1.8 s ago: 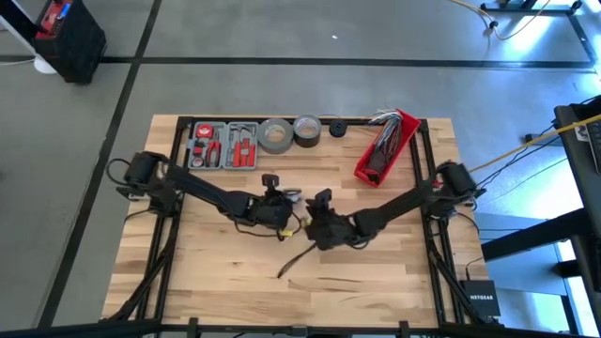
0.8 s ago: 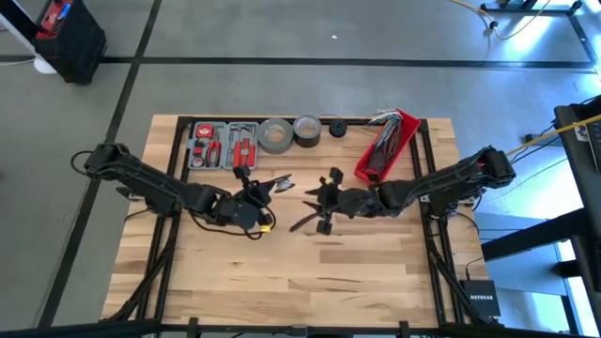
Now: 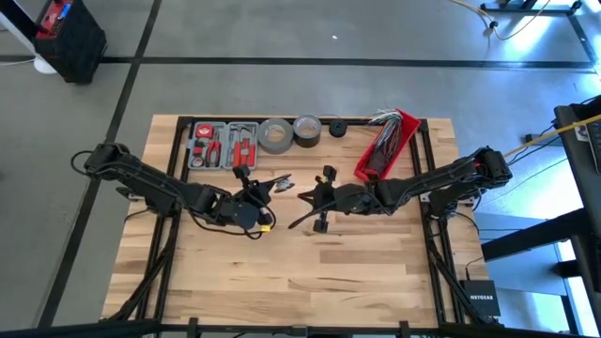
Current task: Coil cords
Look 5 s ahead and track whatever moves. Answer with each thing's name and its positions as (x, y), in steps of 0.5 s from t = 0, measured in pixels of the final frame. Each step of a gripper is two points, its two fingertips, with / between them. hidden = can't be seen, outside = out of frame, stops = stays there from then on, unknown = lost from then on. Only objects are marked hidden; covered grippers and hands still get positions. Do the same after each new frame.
small wire spool: (284, 184) (288, 183) (285, 180) (282, 177) (277, 173) (268, 172) (270, 183) (272, 192) (273, 200) stops
thin white cord: (295, 191) (287, 197) (286, 201) (284, 204) (283, 203) (294, 194) (319, 204) (326, 211) (329, 215) stops
robot's left gripper: (274, 180)/(274, 180) (277, 179)/(278, 179) (278, 186)/(278, 186) (271, 175)/(271, 176) (269, 170)/(269, 171) (256, 166)/(256, 167) (260, 181)/(260, 181) (262, 192)/(262, 192) (265, 195)/(265, 196) stops
robot's right gripper: (298, 198)/(299, 197) (285, 214)/(285, 213) (319, 177)/(319, 177) (298, 204)/(298, 204) (289, 236)/(289, 236) (315, 211)/(315, 211) (323, 195)/(325, 191) (298, 208)/(299, 197) (282, 206)/(283, 195) (285, 199)/(285, 199) (289, 205)/(290, 200)

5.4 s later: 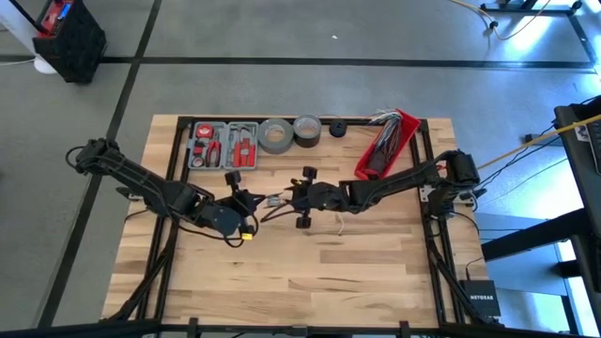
small wire spool: (273, 201) (274, 197) (272, 193) (268, 188) (264, 184) (264, 190) (265, 197) (264, 203) (264, 205) stops
thin white cord: (330, 215) (317, 213) (309, 210) (305, 206) (302, 201) (313, 208) (323, 215) (327, 219) (326, 220) (325, 222) (324, 226)
robot's left gripper: (265, 195)/(265, 196) (265, 195)/(265, 196) (268, 183)/(268, 183) (265, 189)/(265, 189) (255, 182)/(255, 182) (255, 174)/(255, 174) (259, 190)/(259, 190) (256, 200)/(256, 200) (256, 200)/(256, 200) (256, 200)/(256, 201) (260, 201)/(260, 202)
robot's right gripper: (284, 200)/(285, 191) (288, 196)/(288, 195) (280, 218)/(280, 217) (306, 184)/(306, 183) (304, 187)/(305, 187) (291, 219)/(291, 219) (328, 175)/(328, 175) (325, 189)/(328, 182) (308, 210)/(309, 199) (300, 219)/(300, 208) (276, 220)/(276, 209)

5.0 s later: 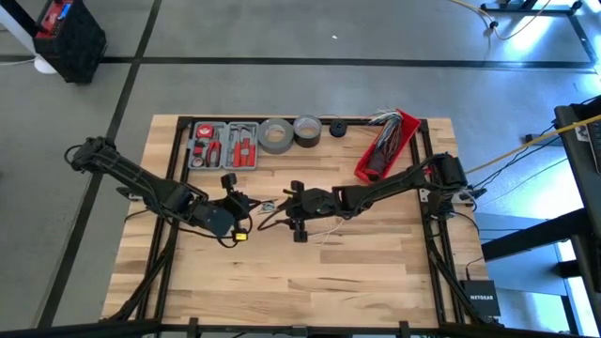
small wire spool: (268, 207) (266, 201) (265, 195) (267, 184) (259, 198) (254, 168) (259, 181) (264, 193) (269, 206) (268, 206) (268, 190)
thin white cord: (324, 226) (321, 223) (317, 221) (321, 222) (327, 223) (300, 219) (308, 222) (316, 224) (324, 227) (324, 227) (314, 224)
robot's left gripper: (260, 201)/(260, 202) (260, 201)/(260, 202) (257, 192)/(257, 192) (259, 182)/(259, 183) (252, 194)/(252, 195) (247, 166)/(247, 166) (257, 188)/(257, 189) (258, 202)/(258, 202) (259, 201)/(259, 201) (259, 201)/(259, 202) (258, 188)/(258, 188)
robot's right gripper: (276, 220)/(276, 209) (274, 212)/(274, 211) (281, 210)/(281, 210) (297, 200)/(297, 199) (321, 174)/(321, 174) (297, 230)/(297, 229) (319, 191)/(320, 187) (314, 219)/(315, 208) (280, 216)/(280, 205) (283, 203)/(283, 202) (281, 215)/(281, 214)

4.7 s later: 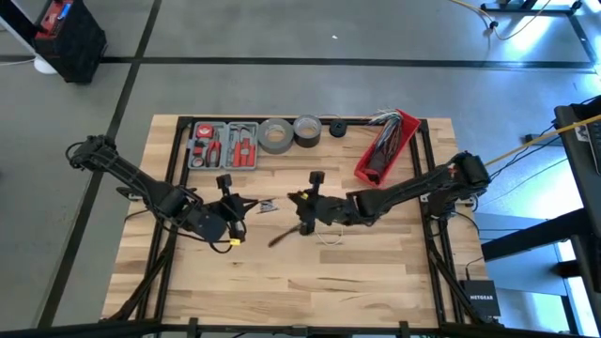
small wire spool: (268, 206) (268, 180) (269, 197) (265, 185) (262, 177) (262, 179) (264, 191) (268, 200) (268, 203) (268, 201) (275, 192)
thin white cord: (324, 227) (308, 223) (325, 224) (311, 221) (303, 220) (307, 220) (313, 222) (321, 223) (322, 223) (321, 220) (318, 217)
robot's left gripper: (258, 201)/(258, 201) (258, 179)/(259, 179) (260, 193)/(260, 194) (251, 190)/(251, 190) (251, 173)/(252, 173) (254, 179)/(254, 180) (256, 189)/(256, 189) (259, 196)/(259, 196) (259, 198)/(259, 198) (259, 198)/(259, 198) (265, 188)/(265, 188)
robot's right gripper: (288, 195)/(288, 195) (280, 223)/(280, 223) (310, 183)/(310, 183) (303, 190)/(304, 190) (285, 230)/(285, 230) (309, 200)/(310, 195) (306, 205)/(307, 197) (286, 216)/(286, 207) (281, 217)/(281, 208) (281, 209)/(281, 208) (277, 220)/(277, 220)

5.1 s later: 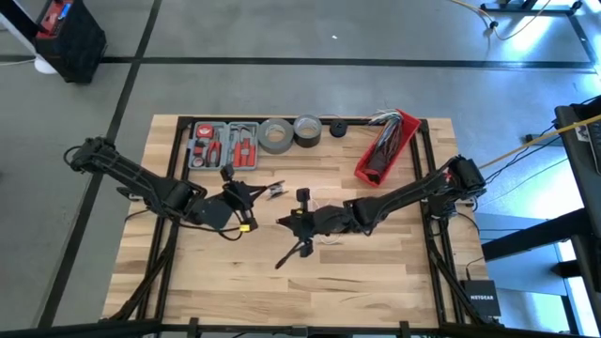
small wire spool: (277, 190) (274, 187) (272, 185) (269, 182) (268, 190) (266, 199) (266, 202) (265, 202) (267, 193) (265, 191) (256, 193)
thin white cord: (317, 217) (315, 218) (312, 218) (310, 219) (315, 221) (319, 224) (322, 225) (319, 223) (312, 219) (307, 221) (304, 218)
robot's left gripper: (266, 187)/(266, 187) (259, 196)/(259, 197) (259, 186)/(259, 187) (260, 180)/(260, 180) (258, 195)/(258, 195) (256, 199)/(256, 199) (256, 199)/(256, 199) (256, 199)/(256, 199) (259, 182)/(259, 182) (257, 194)/(257, 194) (248, 191)/(248, 192)
robot's right gripper: (277, 221)/(277, 221) (302, 189)/(302, 188) (278, 225)/(278, 225) (294, 211)/(294, 211) (320, 180)/(322, 177) (290, 212)/(291, 202) (278, 211)/(278, 202) (289, 196)/(289, 195) (276, 230)/(276, 229) (309, 195)/(309, 195) (312, 185)/(312, 184)

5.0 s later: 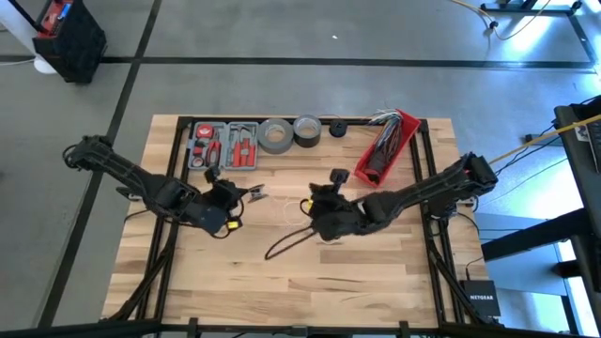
small wire spool: (256, 193) (259, 176) (259, 180) stops
thin white cord: (304, 218) (292, 220) (311, 223) (306, 220) (301, 218) (301, 221) (305, 222) (308, 222) (310, 222) (312, 222) (315, 224)
robot's left gripper: (248, 191)/(248, 192) (251, 175)/(251, 175) (251, 179)/(251, 179) (249, 187)/(249, 188) (249, 180)/(249, 180) stops
robot's right gripper: (312, 185)/(312, 184) (278, 241)/(277, 240) (316, 200)/(317, 199) (333, 163)/(333, 162) (305, 204)/(305, 203) (293, 247)/(292, 246) (305, 214)/(305, 207) (314, 212)/(314, 202) (289, 210)/(289, 201) (286, 214)/(285, 204) (293, 200)/(294, 191)

